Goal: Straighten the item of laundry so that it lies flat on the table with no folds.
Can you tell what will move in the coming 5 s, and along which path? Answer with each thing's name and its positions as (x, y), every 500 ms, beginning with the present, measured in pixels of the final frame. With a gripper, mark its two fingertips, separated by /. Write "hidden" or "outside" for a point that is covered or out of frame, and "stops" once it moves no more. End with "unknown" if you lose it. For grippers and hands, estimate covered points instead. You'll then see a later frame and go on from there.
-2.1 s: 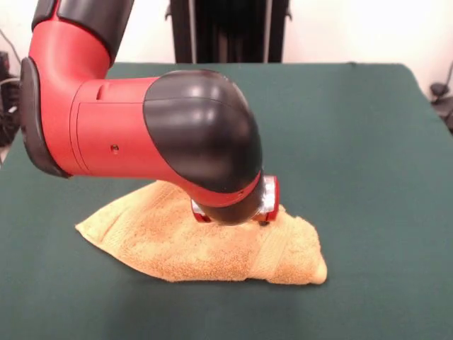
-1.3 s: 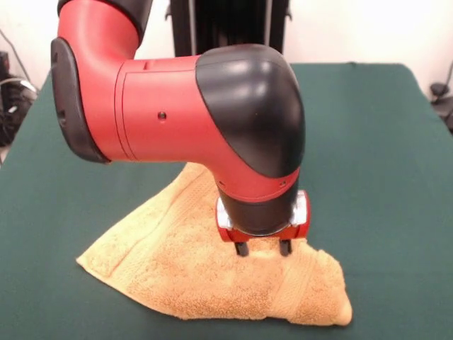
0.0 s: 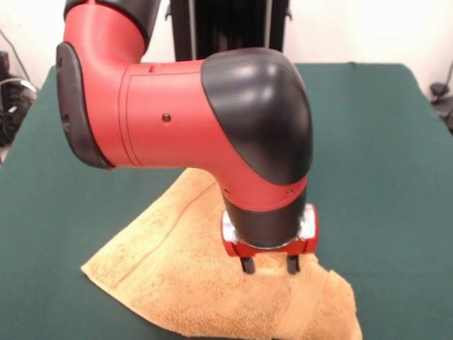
orange towel: (231, 266) (239, 277) (239, 277) (239, 277) (239, 277) (239, 277) (239, 277) (239, 277) (238, 277) (236, 275) (229, 267)
gripper: (282, 263)/(250, 263) (298, 286)/(264, 286) (302, 289)/(268, 289) (301, 270)/(267, 271) (277, 173)/(242, 175) (204, 162)/(167, 160) (192, 198)/(156, 195) (210, 230)/(176, 226) (216, 267)/(184, 264) (208, 277)/(177, 274) (193, 254)/(164, 252)

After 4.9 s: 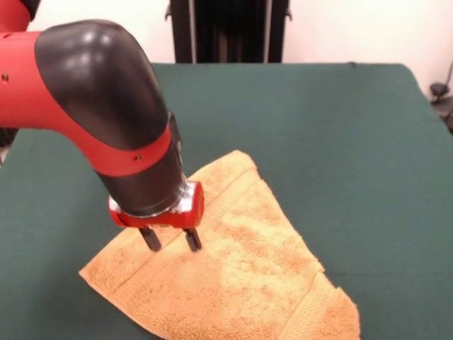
orange towel: (231, 268) (224, 263) (221, 261) (221, 261) (221, 261) (221, 261) (221, 261) (220, 261) (218, 263) (207, 265) (161, 270)
gripper: (195, 257)/(165, 255) (173, 228)/(144, 228) (162, 212)/(134, 213) (157, 207)/(130, 208) (157, 198)/(129, 199) (165, 145)/(135, 147) (188, 172)/(153, 174) (231, 238)/(199, 240) (232, 259)/(201, 261) (224, 260)/(194, 263) (188, 260)/(158, 265)

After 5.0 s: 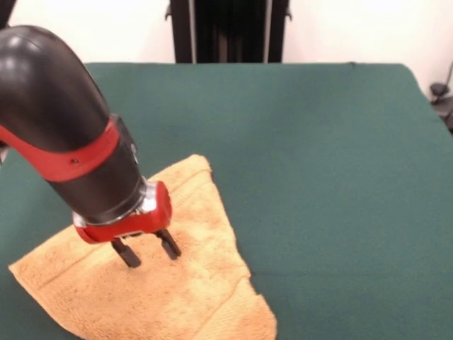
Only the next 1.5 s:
gripper: (172, 258)/(142, 263) (170, 242)/(140, 248) (206, 212)/(177, 219) (222, 184)/(194, 192)

